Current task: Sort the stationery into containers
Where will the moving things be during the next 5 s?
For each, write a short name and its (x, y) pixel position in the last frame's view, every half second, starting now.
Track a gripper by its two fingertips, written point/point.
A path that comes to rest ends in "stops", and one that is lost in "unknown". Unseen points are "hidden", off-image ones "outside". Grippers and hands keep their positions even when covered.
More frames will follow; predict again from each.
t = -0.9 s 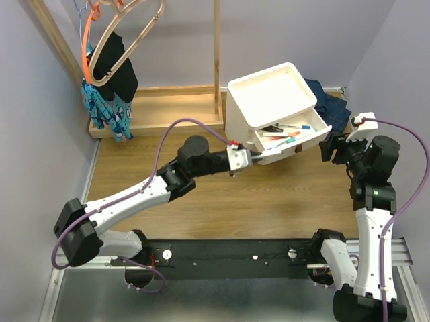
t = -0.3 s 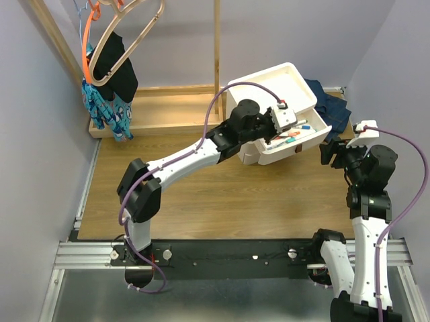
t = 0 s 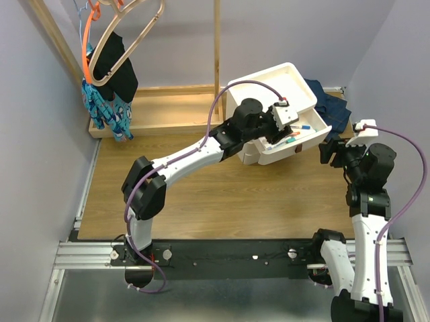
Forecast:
white top drawer: (290, 135) (290, 135) (289, 134) (284, 128) (279, 122) (276, 118) (275, 117) (275, 117) (275, 117) (275, 117) (271, 120)
orange-capped marker: (282, 134) (282, 135) (281, 135) (277, 130) (274, 127) hidden hidden hidden hidden hidden hidden
robot's left gripper: (287, 119)/(292, 131) (255, 86)/(267, 102) (212, 109)/(225, 120) (205, 110)/(218, 120) (204, 112)/(217, 122) (204, 112)/(217, 122) (204, 113)/(217, 123) (207, 116)/(219, 125) (218, 122)/(218, 122) (221, 106)/(222, 107) (224, 99)/(225, 100)
robot's right gripper: (321, 144)/(339, 143) (306, 148)/(311, 147) (299, 146)/(302, 145) (295, 137)/(298, 136) (284, 127)/(288, 125) (282, 124)/(286, 122) (282, 122)/(287, 120) (297, 112)/(302, 110) (315, 98)/(323, 99) (321, 86)/(328, 87) (310, 102)/(314, 102)

